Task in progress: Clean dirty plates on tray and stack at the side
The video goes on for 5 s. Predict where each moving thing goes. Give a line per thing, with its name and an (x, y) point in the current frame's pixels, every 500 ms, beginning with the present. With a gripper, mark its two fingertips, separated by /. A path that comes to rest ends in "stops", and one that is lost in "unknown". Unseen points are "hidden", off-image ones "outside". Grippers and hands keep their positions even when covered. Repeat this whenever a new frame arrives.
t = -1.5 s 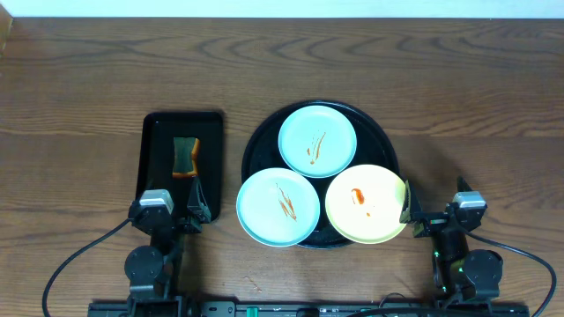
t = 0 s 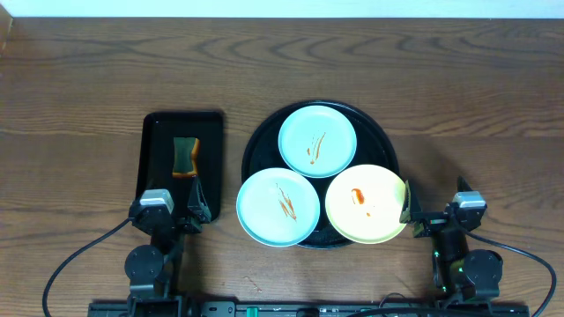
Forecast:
robot's left gripper: (157, 181)/(197, 179) (157, 181)/(197, 179) (157, 181)/(197, 179) (157, 181)/(197, 179) (157, 181)/(197, 179) (162, 187)/(201, 184) (158, 173)/(198, 168) (155, 167)/(195, 159) (153, 153)/(193, 145) (162, 148)/(194, 143) (173, 160)/(199, 157)
robot's right gripper: (408, 182)/(455, 179) (408, 182)/(455, 179) (408, 182)/(455, 179) (408, 182)/(455, 179) (408, 182)/(455, 179) (407, 185)/(451, 185) (406, 168)/(451, 169) (394, 148)/(437, 145) (383, 143)/(422, 138) stops

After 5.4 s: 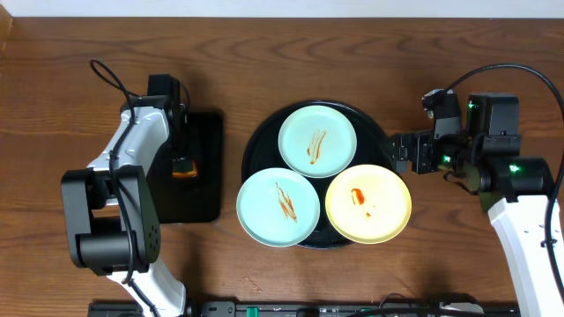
green and orange sponge: (185, 158) (185, 158) (187, 154) (187, 154) (188, 155) (188, 155) (190, 148) (211, 141) (255, 140) (299, 138) (323, 141)
robot's left gripper: (174, 159)/(196, 156) (184, 160)/(187, 160) (187, 158)/(188, 158) (185, 157)/(187, 157) (185, 157)/(187, 157) (185, 157)/(187, 157) (186, 156)/(188, 155) (196, 139)/(197, 139) (265, 113)/(267, 113) (319, 128)/(320, 128) (319, 149)/(320, 148)
robot's right gripper: (383, 143)/(421, 137) (383, 143)/(421, 138) (377, 126)/(409, 119) (348, 117)/(370, 111) (345, 142)/(358, 141) (350, 139)/(351, 139) stops

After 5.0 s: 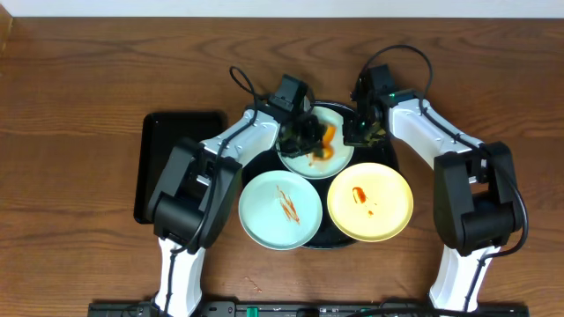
green and orange sponge: (323, 141) (293, 138) (318, 132) (303, 138) (286, 143) (250, 136) (202, 148) (214, 149) (224, 145) (224, 149) (217, 156)
black rectangular tray: (180, 167) (180, 167) (180, 167) (180, 167) (180, 167) (180, 167) (181, 167) (186, 165) (192, 164) (198, 162) (199, 162)
robot's left gripper: (319, 149)/(320, 148) (289, 141)/(290, 140) (317, 136)/(318, 136) (313, 147)/(314, 147) (281, 144)/(282, 144) (243, 138)/(245, 138) (197, 161)/(198, 160) (212, 159)/(213, 158) (226, 145)/(228, 145) (230, 147)/(231, 146) (205, 161)/(214, 160)

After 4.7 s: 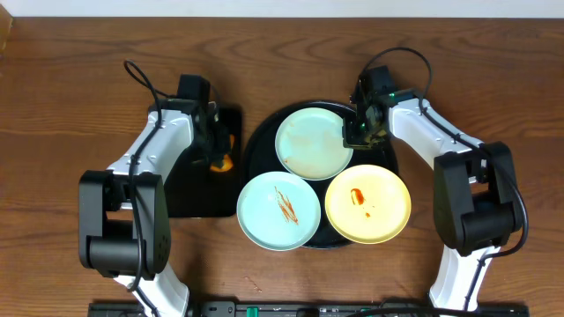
green and orange sponge: (222, 153) (214, 158) (210, 161) stops
pale green plate: (314, 144) (315, 142) (321, 139) (333, 135) (344, 131) (347, 129) (348, 128) (346, 127) (341, 125) (345, 116) (349, 103)
robot's left gripper: (219, 156)/(221, 156) (201, 162)/(215, 160) stops
robot's right gripper: (350, 143)/(350, 143) (348, 143)/(348, 143) (370, 114)/(370, 114) (369, 100)/(369, 100) (357, 98)/(357, 98) (362, 107)/(402, 102) (382, 105)/(414, 105) (374, 121)/(392, 121) (377, 123)/(377, 123) (379, 117)/(379, 117) (380, 95)/(380, 95)

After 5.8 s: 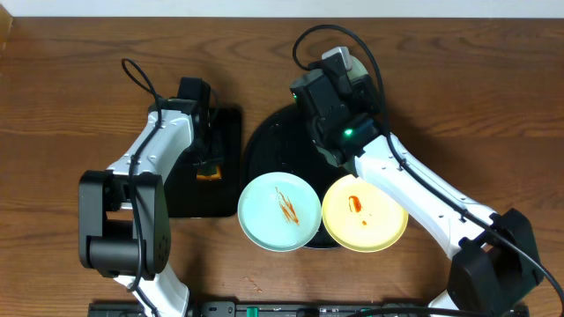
pale green plate: (347, 99) (391, 113) (438, 131) (444, 136) (440, 137) stops
yellow plate: (365, 212) (365, 212) (365, 212) (365, 212) (365, 212) (361, 207) (361, 181) (349, 153) (339, 142) (336, 144) (333, 144)
robot's right gripper: (368, 81)/(368, 81) (428, 102)/(428, 102) (491, 135)/(491, 135) (452, 141)/(465, 147) (406, 180)/(422, 188) (396, 221)/(398, 222) (397, 213)/(397, 213) (388, 150)/(388, 150) (371, 142)/(371, 142) stops

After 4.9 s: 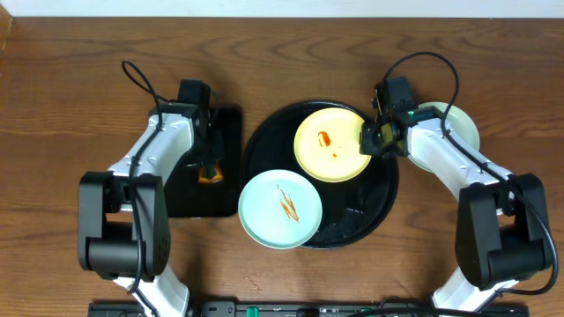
green and orange sponge: (211, 164) (206, 141) (211, 138) (241, 135) (293, 141) (336, 151) (323, 141) (315, 138) (310, 136) (299, 136) (281, 150)
light blue plate: (280, 209) (280, 209) (280, 209) (280, 209) (280, 209) (280, 209) (280, 209) (282, 210) (284, 211) (286, 214) (293, 224)
yellow plate: (333, 144) (333, 144) (333, 144) (333, 144) (333, 145) (334, 147) (321, 139) (316, 137) (315, 137) (313, 139) (308, 144)
robot's left gripper: (208, 160)/(209, 160) (202, 135)/(203, 135) (208, 135)/(210, 135) (237, 127)/(238, 127) (301, 128)/(303, 128) (343, 147)/(344, 147) (316, 134)/(317, 134) (308, 134)/(310, 134) (306, 135)/(307, 135) (288, 128)/(290, 127) (270, 146)/(272, 146)
robot's right gripper: (370, 145)/(370, 145) (371, 145)/(371, 145) (371, 145)/(371, 145) (371, 146)/(371, 146) (371, 146)/(371, 146) (371, 147)/(371, 147) (373, 152)/(373, 152) (352, 138)/(361, 139) (348, 140)/(354, 142) (348, 144)/(348, 144) (343, 148)/(343, 148)

